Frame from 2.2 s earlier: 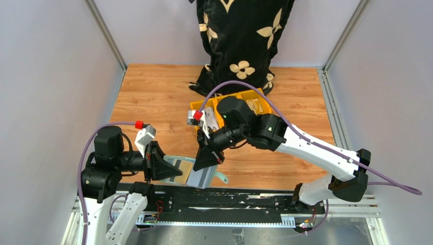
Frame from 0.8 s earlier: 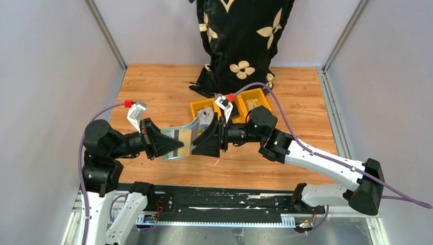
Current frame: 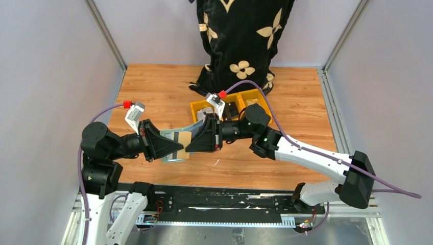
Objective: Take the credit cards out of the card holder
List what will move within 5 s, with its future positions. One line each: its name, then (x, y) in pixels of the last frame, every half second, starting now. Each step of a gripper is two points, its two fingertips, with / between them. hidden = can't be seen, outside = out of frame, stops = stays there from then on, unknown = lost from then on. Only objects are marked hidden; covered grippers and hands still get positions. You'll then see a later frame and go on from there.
mint green card holder: (183, 141) (184, 149) (185, 149) (184, 148) (181, 144) (181, 144) (182, 144) (183, 142) (184, 142) (184, 145) (184, 153)
gold credit card: (180, 145) (187, 150) (188, 151) (196, 146) (214, 131) (252, 104) (254, 107) (253, 108) stops
robot's left gripper: (183, 145)/(183, 145) (183, 149)/(183, 151) (183, 151)/(183, 151) (183, 151)/(183, 151) (182, 148)/(182, 148) (179, 147)/(179, 147) (179, 147)/(179, 147) (179, 145)/(179, 145) (180, 145)/(180, 146) (180, 148)/(180, 148) (178, 155)/(178, 156)
robot's right gripper: (185, 149)/(185, 148) (191, 153)/(191, 153) (194, 154)/(193, 152) (198, 153)/(198, 153) (216, 137)/(216, 137) (250, 105)/(250, 105) (263, 100)/(263, 100) (254, 105)/(254, 105) (252, 104)/(258, 104) (236, 92)/(246, 86) (214, 151)/(212, 137)

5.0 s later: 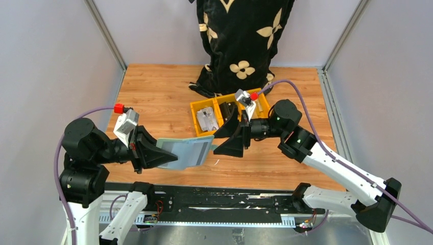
mint green card holder: (184, 153) (184, 155) (184, 156) (184, 156) (182, 155) (176, 147) (160, 148) (156, 149) (168, 146) (179, 150) (181, 162)
black credit card: hidden hidden hidden hidden hidden hidden hidden hidden hidden (192, 153) (194, 167)
robot's left gripper: (178, 155)/(178, 156) (177, 157)/(177, 157) (177, 157)/(177, 158) (177, 157)/(177, 157) (176, 151)/(176, 152) (173, 141)/(177, 160) (164, 136)/(176, 159) (163, 144)/(174, 165) (162, 146)/(168, 155) (164, 146)/(167, 150) (172, 151)/(174, 161)
robot's right gripper: (214, 151)/(212, 137) (208, 153)/(206, 149) (205, 156)/(205, 154) (204, 161)/(201, 153) (191, 165)/(190, 160) (185, 151)/(185, 150) (169, 150)/(170, 148) (175, 151)/(177, 149) (181, 149)/(183, 147) (192, 157)/(193, 155) (193, 170)/(194, 168)

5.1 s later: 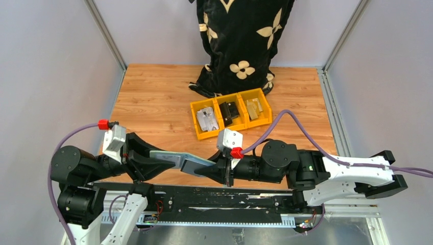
mint green card holder: (181, 163) (183, 156) (183, 143) (180, 139) (180, 142) (179, 146) (181, 147) (182, 147) (180, 146) (182, 146) (175, 141)
silver credit card: (168, 160) (171, 156) (173, 144) (170, 140) (172, 144) (173, 146) (176, 147) (181, 150) (183, 150) (196, 150) (216, 122)
black credit card: (194, 169) (195, 160) (193, 146) (189, 140) (191, 142) (191, 148) (192, 153) (193, 154) (192, 149) (190, 149) (184, 143)
robot's left gripper: (174, 153)/(175, 161) (176, 159)/(176, 160) (177, 142)/(177, 142) (175, 138)/(175, 138) (179, 143)/(179, 143) (179, 147)/(179, 151) (180, 149)/(180, 151) (180, 149)/(180, 149) (179, 149)/(179, 149) (178, 147)/(178, 147) (172, 141)/(172, 141)
robot's right gripper: (194, 170)/(195, 167) (194, 161)/(195, 149) (208, 135)/(215, 119) (184, 147)/(186, 139) (181, 150)/(180, 145) (179, 151)/(179, 151) (182, 153)/(182, 153) (187, 154)/(187, 154) (183, 152)/(183, 151) (199, 152)/(199, 152) (222, 124)/(222, 124)

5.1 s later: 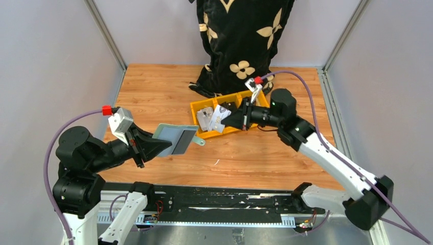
mint green card holder: (175, 140) (176, 144) (177, 146) (178, 148) (177, 148) (179, 143) (179, 137) (176, 131) (172, 128) (174, 156) (173, 177)
silver credit card: (219, 118) (213, 118) (209, 119) stops
black credit card: (183, 142) (184, 146) (185, 149) (186, 151) (186, 151) (188, 147) (190, 141) (188, 134) (184, 129) (182, 152) (180, 171)
robot's left gripper: (171, 141)/(171, 141) (173, 147)/(174, 147) (174, 148)/(174, 148) (173, 150)/(174, 150) (171, 150)/(171, 150) (174, 138)/(174, 139) (171, 132)/(171, 133) (170, 132)/(171, 132) (159, 128)/(174, 148) (160, 134)/(173, 160) (180, 155)/(181, 167)
robot's right gripper: (221, 122)/(221, 122) (211, 114)/(211, 114) (208, 116)/(208, 116) (207, 110)/(213, 108) (201, 108)/(210, 102) (203, 149)/(198, 138) (197, 166)/(189, 151) (190, 152)/(189, 148) (190, 137)/(190, 136) (202, 163)/(202, 163) (194, 173)/(194, 172)

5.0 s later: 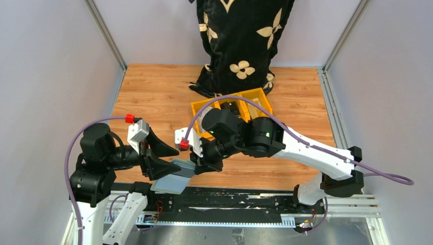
mint green card holder: (174, 177) (173, 171) (172, 166) (178, 163) (185, 162) (189, 166) (192, 171) (190, 167) (187, 153) (187, 141) (185, 142)
black credit card: (181, 171) (179, 166) (178, 160) (179, 158) (182, 156) (184, 162) (185, 168) (183, 165) (181, 152) (179, 143) (178, 143)
robot's left gripper: (179, 153)/(181, 167) (181, 168)/(181, 169) (177, 156)/(177, 157) (175, 146)/(176, 146) (180, 145)/(183, 165) (179, 155)/(182, 177) (179, 158)/(182, 169) (182, 168)/(183, 170) (182, 152)/(182, 152) (181, 141)/(181, 141) (181, 141)/(181, 141)
robot's right gripper: (195, 172)/(195, 171) (190, 177)/(189, 170) (190, 169)/(190, 151) (183, 154)/(182, 152) (189, 149)/(189, 148) (193, 163)/(193, 163) (191, 165)/(191, 165) (185, 167)/(185, 167) (198, 145)/(202, 135) (185, 152)/(187, 147) (182, 150)/(183, 148)

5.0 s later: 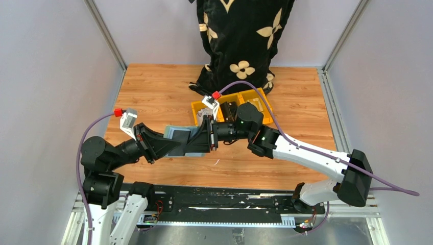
black credit card: (178, 143) (177, 145) (181, 145) (185, 146) (184, 146) (186, 147) (189, 148) (190, 148) (195, 148) (214, 131) (229, 113)
robot's left gripper: (181, 141)/(181, 141) (181, 143)/(182, 146) (183, 150)/(183, 152) (183, 150)/(183, 151) (182, 151)/(182, 152) (181, 149)/(181, 151) (181, 148)/(181, 149) (180, 146)/(180, 147) (180, 146)/(180, 147) (174, 138)/(175, 139) (175, 144)/(176, 145)
robot's right gripper: (183, 150)/(183, 148) (182, 151)/(182, 151) (187, 153)/(187, 153) (193, 156)/(191, 153) (190, 150)/(190, 150) (192, 152)/(192, 152) (195, 155)/(195, 155) (196, 154)/(194, 151) (194, 151)/(194, 151) (218, 141)/(218, 141) (235, 111)/(235, 111)

